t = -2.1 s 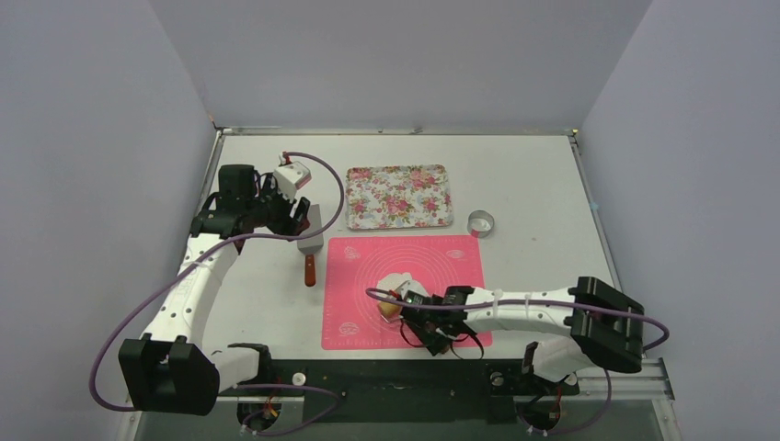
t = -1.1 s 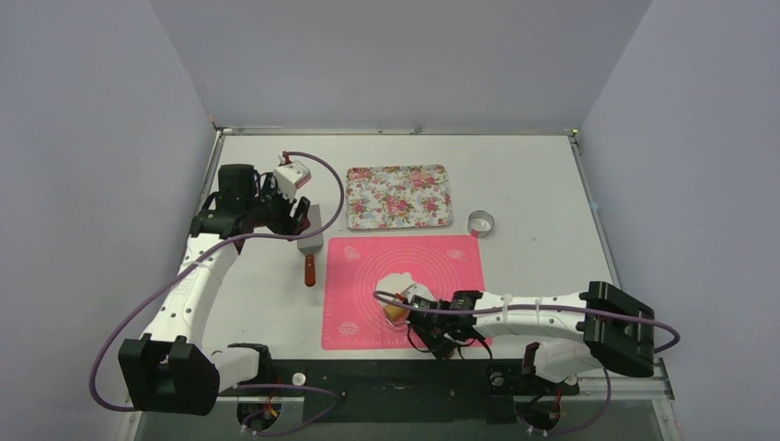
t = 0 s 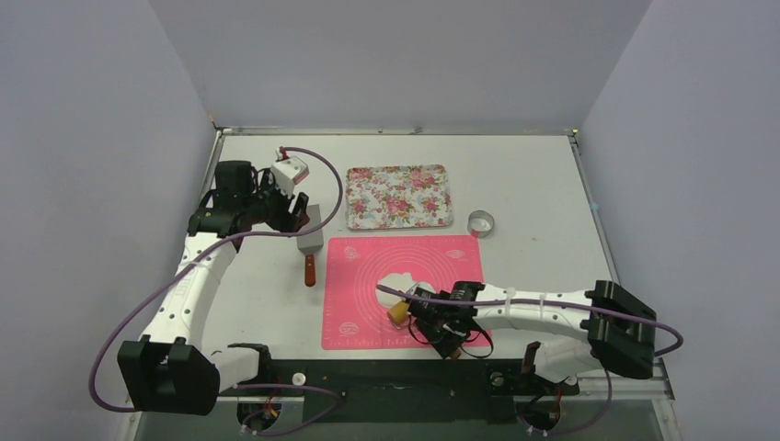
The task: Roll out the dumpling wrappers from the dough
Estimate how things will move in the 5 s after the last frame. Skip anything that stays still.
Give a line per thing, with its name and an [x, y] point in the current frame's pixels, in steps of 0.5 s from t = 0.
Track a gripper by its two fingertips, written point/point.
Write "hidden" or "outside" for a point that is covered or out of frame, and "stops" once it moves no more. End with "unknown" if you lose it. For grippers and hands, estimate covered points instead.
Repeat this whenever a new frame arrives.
wooden dough roller: [422, 328] [407, 313] [409, 313] [412, 318] [412, 317] [412, 316] [413, 317] [415, 320] [413, 312] [409, 304] [421, 289]
right gripper: [435, 345]/[444, 337] [419, 330]/[428, 323] [422, 330]/[430, 323] [424, 335]/[433, 328] [424, 334]/[432, 327] [423, 333]/[432, 326] [425, 334]/[433, 327] [427, 337]/[436, 330] [425, 328]/[434, 321] [421, 319]/[429, 312] [430, 305]/[439, 298]

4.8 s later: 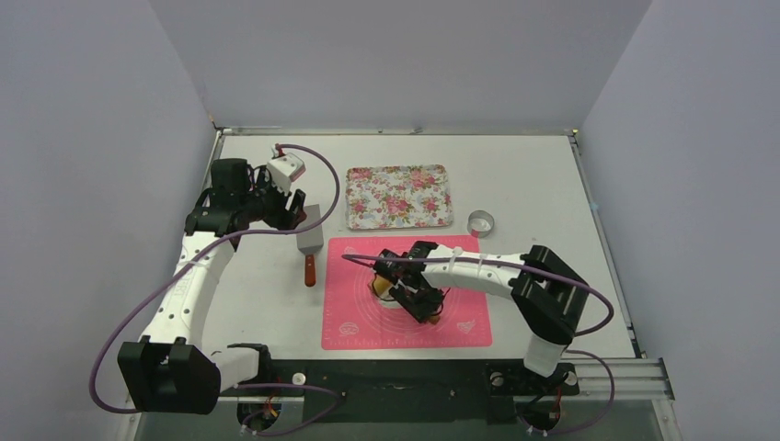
wooden dough roller: [406, 296] [452, 274] [470, 277] stops
metal ring cutter: [481, 223] [481, 223] [481, 223] hidden [481, 223] [481, 223] [484, 223] [434, 209] [386, 279] [388, 286] [393, 287]
right gripper: [416, 311]/[424, 303] [459, 293]/[469, 288] [473, 295]/[482, 292] [463, 275]/[485, 275] [482, 237]/[500, 243] [489, 223]/[502, 230] [490, 225]/[497, 228] [440, 213]/[448, 215] [392, 275]/[399, 274] [394, 282]/[402, 280] [400, 285]/[408, 282]

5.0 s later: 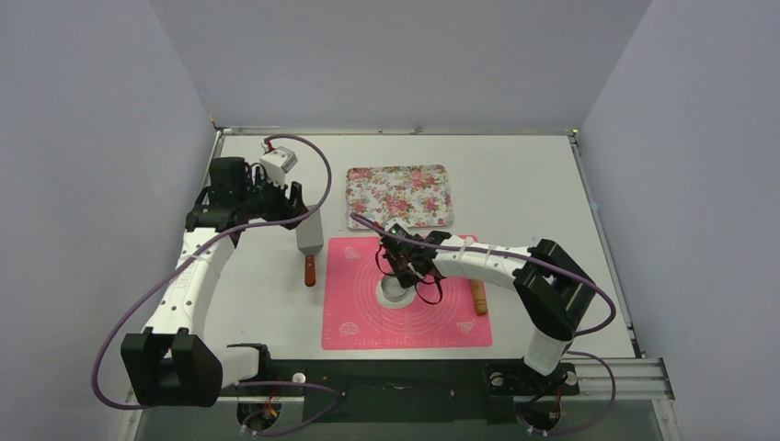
left gripper: [291, 228]/[305, 217] [292, 227]/[306, 216] [292, 227]/[307, 216] [328, 247]/[343, 240] [368, 271]/[381, 271] [378, 280]/[389, 282] [378, 279]/[389, 282] stops
right gripper: [401, 285]/[408, 283] [397, 283]/[409, 279] [393, 282]/[411, 276] [398, 276]/[418, 270] [409, 278]/[419, 277] [403, 277]/[413, 278] [403, 280]/[413, 282] [404, 286]/[414, 287] stops

